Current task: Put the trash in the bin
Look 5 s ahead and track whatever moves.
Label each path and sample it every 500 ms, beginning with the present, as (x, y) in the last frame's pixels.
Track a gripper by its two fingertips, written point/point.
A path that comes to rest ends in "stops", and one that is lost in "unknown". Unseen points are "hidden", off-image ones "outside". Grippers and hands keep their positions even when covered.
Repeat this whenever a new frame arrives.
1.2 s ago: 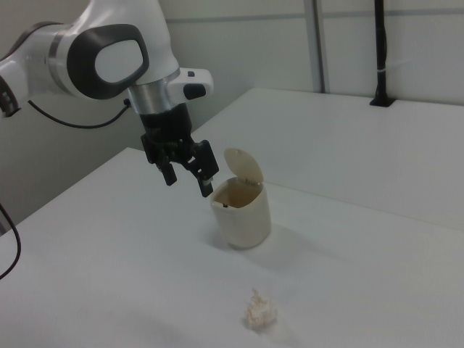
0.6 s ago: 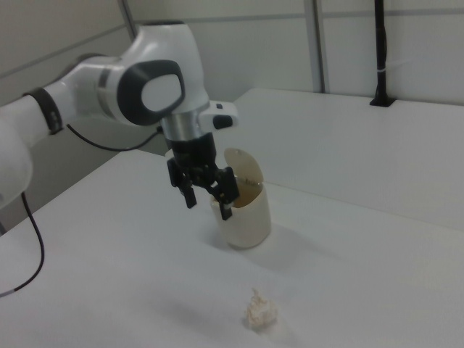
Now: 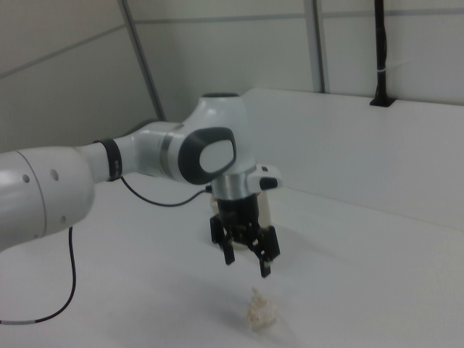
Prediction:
crumpled white tissue: (261, 311) (261, 311) (257, 287) (252, 264) (249, 245) hidden hidden hidden hidden hidden hidden
gripper: (265, 273)/(232, 262) (278, 310)/(250, 298) (279, 315)/(263, 308) (272, 297)/(271, 297) (248, 217)/(247, 217) (235, 163)/(234, 163) (236, 169)/(222, 169) (253, 174)/(222, 172) (231, 194)/(198, 189) (210, 203)/(179, 194) (207, 202)/(175, 189)

